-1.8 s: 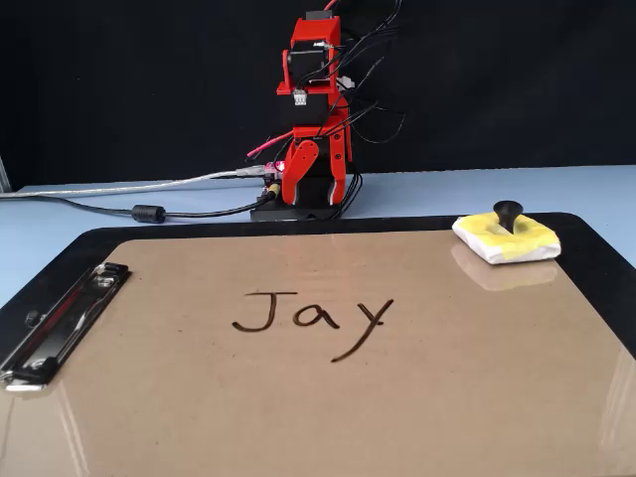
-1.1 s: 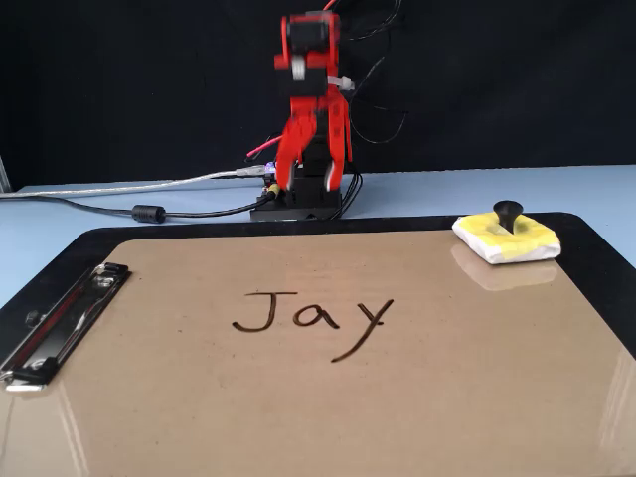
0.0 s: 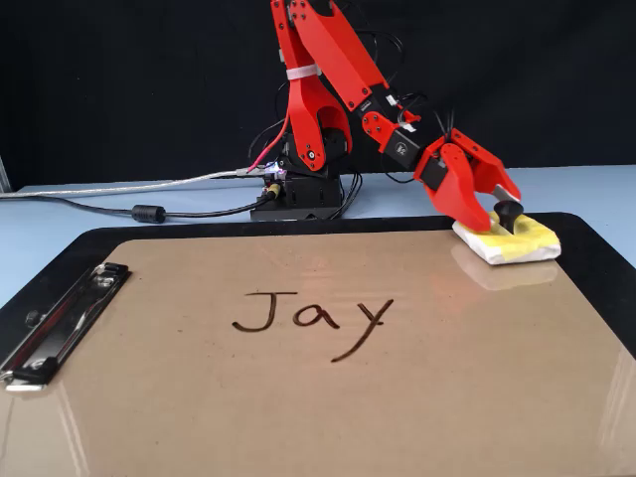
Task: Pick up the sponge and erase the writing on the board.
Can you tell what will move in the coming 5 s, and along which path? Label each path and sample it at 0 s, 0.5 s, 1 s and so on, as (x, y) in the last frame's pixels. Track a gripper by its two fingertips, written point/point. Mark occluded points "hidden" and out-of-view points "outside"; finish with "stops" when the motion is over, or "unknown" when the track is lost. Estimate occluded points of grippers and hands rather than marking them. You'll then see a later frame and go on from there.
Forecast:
yellow and white sponge with black knob: (507, 236) (506, 237) (489, 240) (403, 250) (317, 261) (251, 268) (265, 261) (279, 254) (284, 254) (278, 264) (264, 265)
red robot gripper: (487, 230)/(518, 202) (502, 235)/(522, 214) (494, 240)/(507, 227) (398, 249)/(415, 242) (301, 257)/(323, 257) (227, 264)/(252, 267) (243, 260)/(265, 263) (259, 257)/(278, 258) (265, 258)/(282, 259) (257, 267)/(276, 268) (240, 265)/(257, 267)

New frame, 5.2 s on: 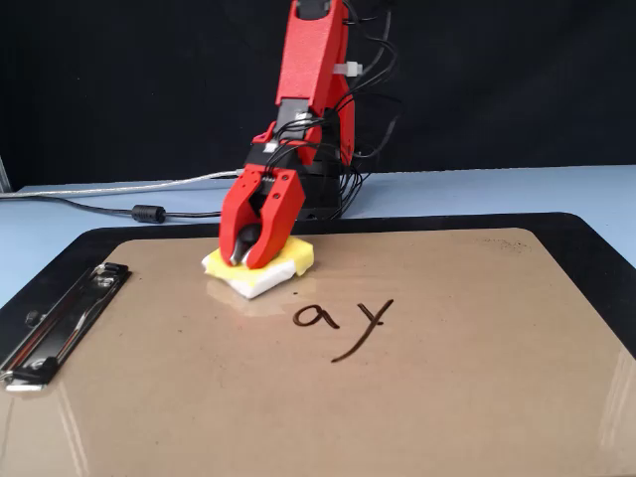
yellow and white sponge with black knob: (257, 264) (237, 315) (311, 292) (318, 270) (311, 325) (294, 290) (310, 261) (333, 354) (366, 292) (363, 272) (380, 273)
red robot gripper: (233, 263)/(248, 265) (210, 316)/(229, 318) (298, 299)/(319, 298) (306, 275)/(326, 274) (296, 334)/(319, 333) (276, 295)/(296, 295) (295, 266)/(314, 266) (321, 362)/(347, 361) (362, 299)/(385, 294) (358, 277)/(380, 274) (378, 279)/(400, 276)

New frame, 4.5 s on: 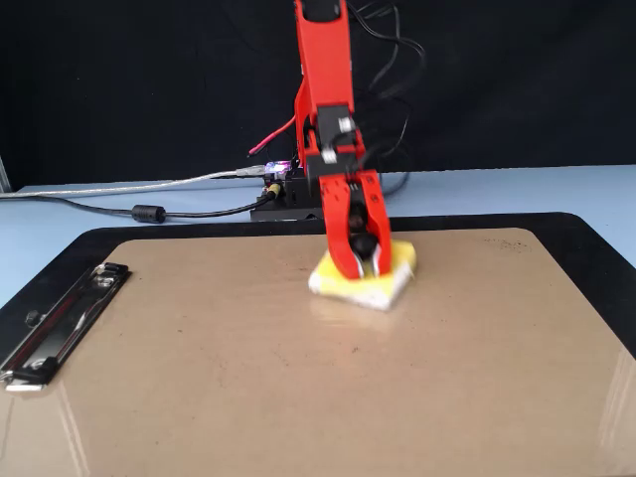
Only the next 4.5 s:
yellow and white sponge with black knob: (363, 272) (380, 273) (397, 274) (419, 272) (461, 261) (503, 249) (520, 244) stops
red robot gripper: (358, 277)/(380, 274) (378, 279)/(400, 276) (398, 282)/(420, 277) (423, 280)/(445, 274) (463, 267)/(491, 255) (504, 253)/(536, 235) (410, 209)/(454, 199) (297, 185)/(345, 186) (291, 208)/(334, 208) (291, 209)/(334, 209)

